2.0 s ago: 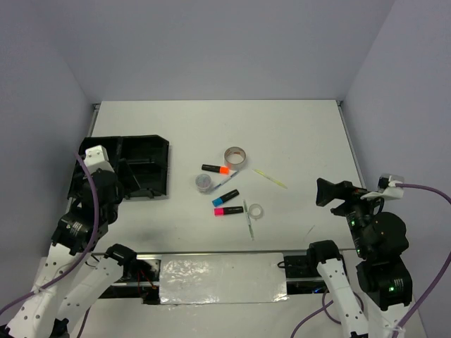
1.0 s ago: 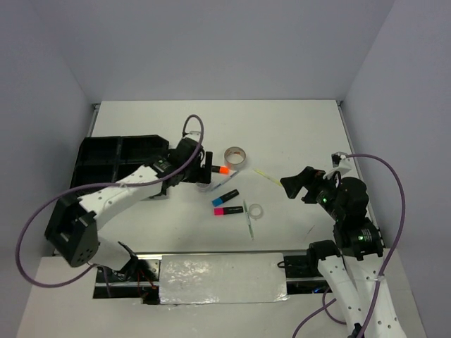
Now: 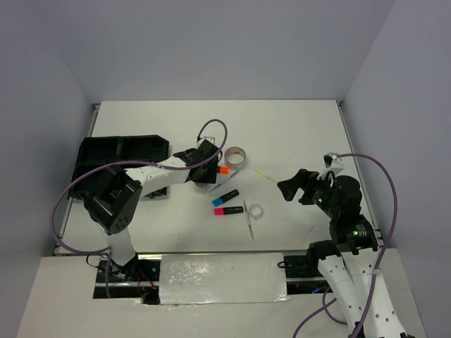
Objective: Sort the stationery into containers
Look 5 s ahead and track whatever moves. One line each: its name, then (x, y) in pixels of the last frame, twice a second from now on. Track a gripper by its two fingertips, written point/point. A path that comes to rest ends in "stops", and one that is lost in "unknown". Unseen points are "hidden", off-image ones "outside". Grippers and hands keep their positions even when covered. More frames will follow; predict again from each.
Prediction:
small clear round jar: (202, 182) (166, 149) (106, 139) (108, 156) (108, 156) (108, 156) (108, 156) (108, 156) hidden hidden hidden
large grey tape roll: (235, 158) (235, 158) (235, 158) (235, 158) (235, 158) (235, 158) (234, 156) (223, 149) (147, 142) (143, 152) (143, 153)
robot's left gripper: (196, 177)/(211, 179) (142, 140)/(157, 133) (94, 141)/(105, 129) (90, 149)/(105, 133) (194, 130)/(216, 134) (218, 141)/(237, 144) (222, 152)/(229, 153) (215, 145)/(216, 145) (132, 145)/(134, 143) (121, 156)/(135, 144) (149, 139)/(171, 132)
robot's right gripper: (279, 182)/(299, 183) (279, 180)/(300, 180) (277, 181)/(297, 180) (275, 182)/(294, 181) (275, 182)/(295, 181) (277, 185)/(297, 183) (277, 186)/(297, 183) (278, 186)/(298, 184) (278, 186)/(297, 184) (277, 186)/(296, 183) (260, 200)/(276, 200)

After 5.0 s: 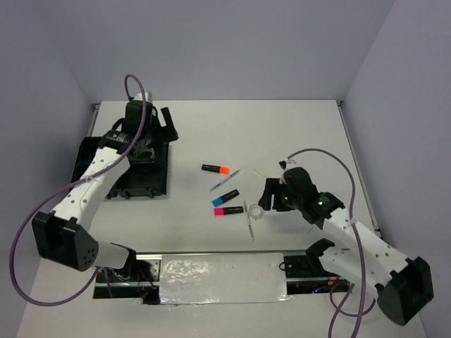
small clear tape roll: (256, 211) (255, 210) (250, 205) (236, 195) (232, 194) (232, 194) hidden (138, 146) (139, 152) stops
robot's left gripper: (152, 140)/(175, 133) (152, 167)/(176, 165) (183, 180)/(204, 181) (213, 181)/(231, 182) (225, 186)/(235, 187) (232, 190)/(235, 191) (213, 174)/(215, 174) (140, 138)/(141, 137) (126, 154)/(134, 148) (124, 145)/(144, 133) (209, 165)/(228, 172)
robot's right gripper: (259, 202)/(275, 202) (258, 209)/(270, 209) (258, 207)/(260, 207) (242, 193)/(244, 192) (243, 192)/(245, 192) (242, 191)/(244, 191) (229, 186)/(255, 185) (236, 190)/(262, 188) (235, 193)/(261, 189) (233, 195)/(258, 191) (245, 194)/(268, 191)

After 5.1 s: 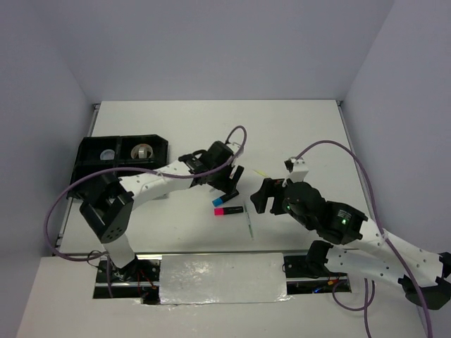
thin blue pen: (225, 180) (225, 180) (225, 180) (225, 180) (165, 167) (102, 158) (86, 168) (91, 176) (93, 182) hidden (93, 182)
robot's left gripper: (217, 180)/(234, 189) (217, 178)/(231, 186) (216, 176)/(228, 182) (225, 180)/(226, 180) (216, 158)/(218, 159) (91, 159)/(92, 157) (82, 168)/(83, 166) (83, 177)/(87, 168) (103, 158)/(118, 141) (217, 165)/(238, 165) (245, 213)/(258, 212)
robot's right gripper: (251, 196)/(273, 194) (251, 204)/(273, 200) (250, 205)/(272, 201) (249, 204)/(271, 200) (250, 204)/(272, 200) (251, 205)/(273, 200) (248, 206)/(269, 201) (243, 206)/(265, 200) (245, 204)/(267, 199) (269, 194)/(292, 195) (279, 203)/(302, 203)

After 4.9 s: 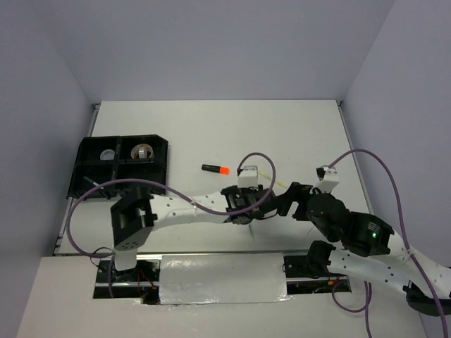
thin green pen: (249, 220) (249, 220) (249, 220) (251, 222) (184, 155) (97, 173) (91, 180) (90, 182) (91, 183) hidden hidden
robot's left gripper: (243, 207)/(257, 207) (243, 214)/(255, 213) (243, 215)/(252, 214) (251, 216)/(253, 216) (191, 149)/(192, 148) (91, 168)/(92, 167) (85, 176)/(86, 174) (79, 181)/(87, 170) (97, 164)/(116, 148) (111, 171)/(132, 159) (116, 171)/(138, 161)
robot's right gripper: (276, 198)/(298, 199) (281, 208)/(305, 207) (282, 201)/(305, 202) (294, 193)/(316, 196) (293, 188)/(317, 189) (280, 186)/(305, 185) (273, 187)/(298, 185) (261, 192)/(286, 188) (262, 181)/(286, 180) (260, 182)/(278, 176) (266, 178)/(268, 177)

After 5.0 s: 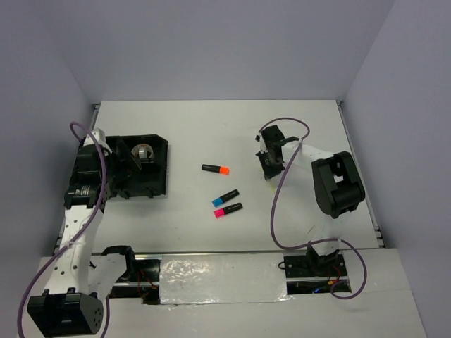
thin yellow pen: (267, 177) (235, 174) (221, 182) (199, 174) (90, 172) (88, 177) (92, 178) (95, 182) stops
robot's left gripper: (118, 171)/(139, 160) (200, 169)/(214, 167) (217, 166)/(225, 166) (194, 150)/(196, 149) (73, 163)/(75, 162) (69, 169)/(70, 167) (75, 174)/(80, 168) (102, 155)/(122, 141) (198, 148)/(218, 156) (211, 156)/(223, 170) (220, 164)/(224, 168)
robot's right gripper: (266, 178)/(268, 177) (234, 173)/(235, 173) (220, 181)/(220, 180) (220, 176)/(235, 174) (245, 177)/(264, 175) (241, 187)/(259, 183) (240, 188)/(257, 184) (228, 194)/(249, 190) (239, 193)/(262, 191) (247, 200)/(268, 194) (246, 204)/(267, 197)

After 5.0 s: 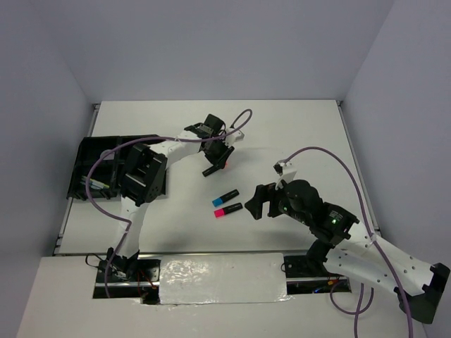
orange-capped highlighter: (215, 168) (185, 155) (137, 151) (133, 175) (135, 186) hidden hidden hidden (135, 186) (135, 186) hidden
blue-capped highlighter: (225, 198) (225, 198) (225, 198) (225, 198) (225, 198) (225, 198) (225, 198) (215, 183) (145, 162) (140, 178) hidden
robot's left gripper: (220, 164)/(224, 168) (206, 137)/(212, 139) (122, 159)/(128, 154) (121, 171)/(132, 159) (172, 133)/(194, 132) (223, 184)/(237, 197) (221, 191)/(231, 201) (215, 182)/(220, 186) (136, 159)/(142, 154) (122, 178)/(136, 159) (199, 156)/(220, 161)
robot's right gripper: (246, 204)/(267, 197) (247, 204)/(267, 196) (247, 205)/(267, 197) (246, 206)/(265, 198) (247, 202)/(268, 198) (256, 199)/(277, 195) (255, 201)/(276, 196) (257, 201)/(278, 196) (255, 203)/(275, 197) (251, 205)/(271, 198) (256, 201)/(276, 195)

